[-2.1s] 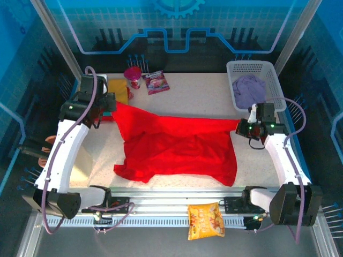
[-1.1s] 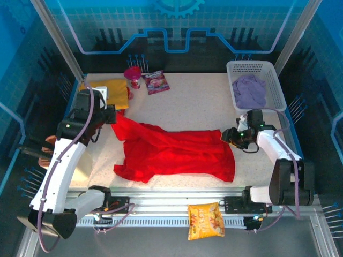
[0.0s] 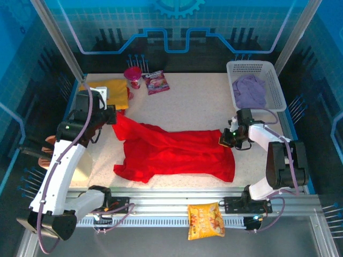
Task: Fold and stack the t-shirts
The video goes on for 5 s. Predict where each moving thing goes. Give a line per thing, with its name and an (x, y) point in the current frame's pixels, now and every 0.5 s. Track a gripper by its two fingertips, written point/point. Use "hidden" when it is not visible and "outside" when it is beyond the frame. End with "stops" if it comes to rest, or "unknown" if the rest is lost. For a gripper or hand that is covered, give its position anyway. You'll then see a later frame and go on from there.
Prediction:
red t-shirt: (171, 151) (172, 149) (173, 135) (171, 115) (159, 103) (156, 101) (159, 90) (149, 93) (164, 109) (173, 116) (175, 117)
robot's left gripper: (111, 110)/(111, 110) (109, 109)/(109, 109) (109, 78)/(109, 78) (116, 58)/(116, 58) (80, 44)/(80, 44) (65, 16)/(66, 16) (81, 6)/(81, 7) (26, 30)/(26, 30) (57, 4)/(57, 4) (111, 24)/(112, 24) (128, 58)/(128, 58)
robot's right gripper: (220, 143)/(221, 143) (232, 122)/(232, 122) (246, 99)/(246, 99) (243, 81)/(243, 81) (260, 69)/(260, 70) (278, 54)/(279, 54) (276, 52)/(276, 52) (282, 70)/(283, 70) (282, 64)/(282, 64) (254, 72)/(254, 72) (231, 81)/(231, 81)

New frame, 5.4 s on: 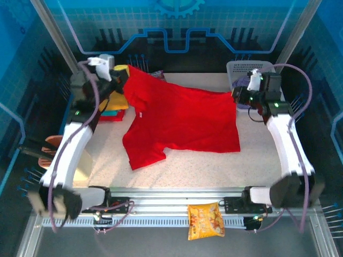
red t-shirt: (176, 118) (173, 139) (173, 147) (177, 145) (179, 142) (181, 145) (183, 150) (185, 154) stops
robot's left gripper: (126, 67)/(126, 67) (96, 101)/(96, 101) (84, 80)/(84, 80) (129, 72)/(129, 72) (137, 72)/(137, 72) (135, 98)/(135, 98) (127, 114)/(127, 114) (119, 121)/(120, 121) (108, 126)/(122, 126) (120, 120)/(134, 120) (137, 120)/(146, 118)
robot's right gripper: (234, 92)/(234, 92) (253, 109)/(254, 109) (262, 95)/(262, 95) (233, 97)/(234, 97) (228, 99)/(228, 99) (231, 115)/(231, 115) (243, 132)/(243, 133) (241, 137)/(241, 138) (240, 140)/(244, 143) (227, 130)/(243, 137) (214, 130)/(228, 133)

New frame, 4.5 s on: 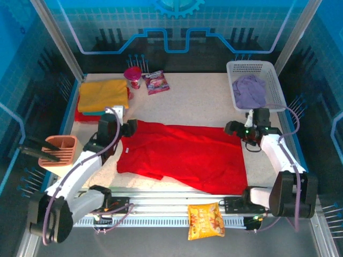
robot's left gripper: (120, 120)/(133, 120) (137, 120)/(146, 118) (143, 129)/(150, 128) (146, 134)/(152, 133) (149, 136)/(149, 136) (147, 142)/(150, 142) (142, 130)/(152, 129) (145, 134)/(150, 133) stops
robot's right gripper: (228, 130)/(243, 137) (214, 130)/(229, 133) (209, 128)/(224, 131) (209, 129)/(223, 131) (209, 129)/(223, 131) (209, 129)/(223, 132) (212, 132)/(227, 134) (214, 132)/(229, 135) (213, 132)/(228, 135) stops

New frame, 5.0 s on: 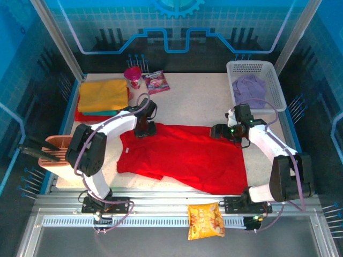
robot's left gripper: (147, 135)/(152, 134) (142, 136)/(152, 135) (147, 136)/(151, 136) (149, 139)/(150, 139) (150, 138)/(150, 138) (145, 142)/(156, 141) (146, 132)/(153, 131) (142, 138)/(151, 138) (144, 140)/(148, 140) (147, 144)/(147, 144) (140, 157)/(152, 156)

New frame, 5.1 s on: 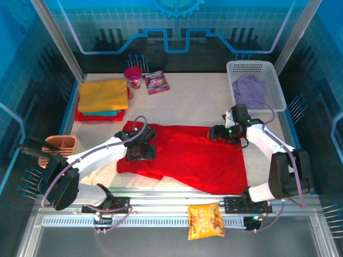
robot's left gripper: (137, 156)/(151, 155) (138, 138)/(146, 138) (134, 148)/(142, 146) (139, 148)/(141, 148) (133, 151)/(136, 150) (140, 146)/(148, 144) (151, 141)/(157, 142) (148, 145)/(157, 145) (150, 146)/(156, 146) (154, 149)/(158, 149) (155, 162)/(161, 162)
robot's right gripper: (210, 137)/(224, 139) (196, 138)/(210, 137) (182, 143)/(195, 139) (183, 143)/(196, 139) (183, 142)/(197, 138) (184, 143)/(197, 138) (188, 142)/(202, 138) stops

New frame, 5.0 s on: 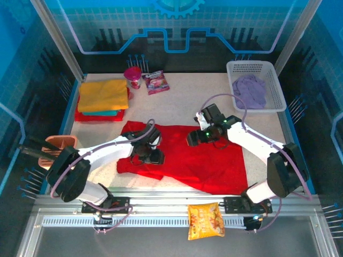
red t-shirt: (185, 155) (185, 155) (185, 155) (185, 155) (185, 154) (185, 151) (185, 143) (183, 137) stops
robot's left gripper: (155, 162)/(161, 162) (134, 125)/(146, 123) (122, 122)/(134, 121) (128, 125)/(138, 123) (132, 123)/(132, 123) (126, 115)/(127, 115) (126, 107)/(126, 107) (121, 104)/(133, 102) (133, 141)/(143, 137) (149, 162)/(155, 157) (150, 161)/(155, 155)
robot's right gripper: (191, 142)/(204, 138) (221, 129)/(236, 133) (230, 132)/(243, 139) (234, 135)/(242, 139) (235, 132)/(236, 132) (235, 125)/(236, 125) (238, 119)/(238, 119) (227, 117)/(244, 123) (206, 130)/(225, 129) (207, 136)/(225, 136) (207, 137)/(225, 137)

